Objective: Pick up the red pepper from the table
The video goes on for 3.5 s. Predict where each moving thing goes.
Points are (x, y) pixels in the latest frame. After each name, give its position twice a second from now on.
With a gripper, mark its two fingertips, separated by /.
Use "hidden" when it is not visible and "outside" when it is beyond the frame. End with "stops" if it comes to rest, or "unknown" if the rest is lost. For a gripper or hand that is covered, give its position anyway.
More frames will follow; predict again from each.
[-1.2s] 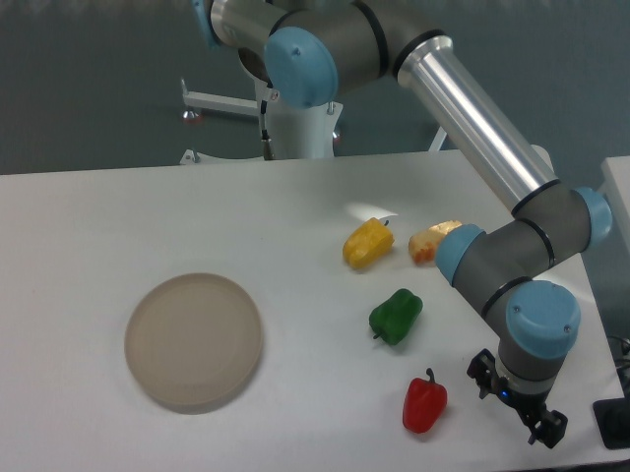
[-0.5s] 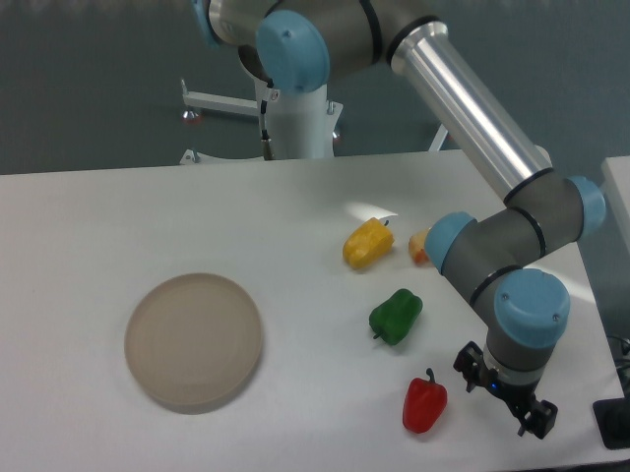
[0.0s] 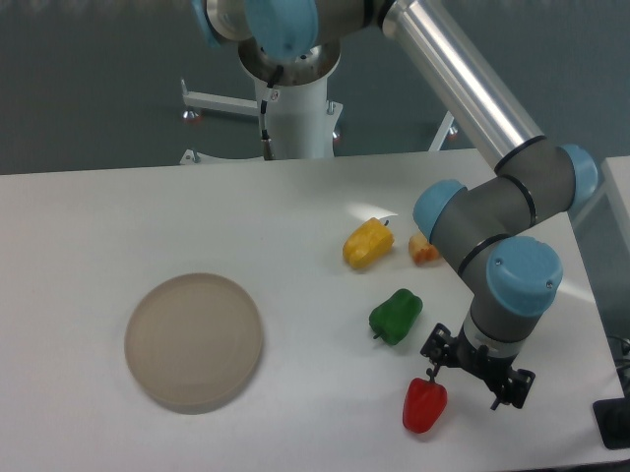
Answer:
red pepper: (424, 404) (424, 404) (424, 404) (424, 404) (424, 404) (424, 406) (433, 397) (446, 383)
gripper: (491, 399)/(436, 369) (470, 400)/(416, 372) (471, 409)/(418, 379) (455, 412)/(405, 380) (453, 415)/(403, 384) (446, 413)/(411, 390) (445, 409)/(419, 393) (483, 355)/(458, 336)

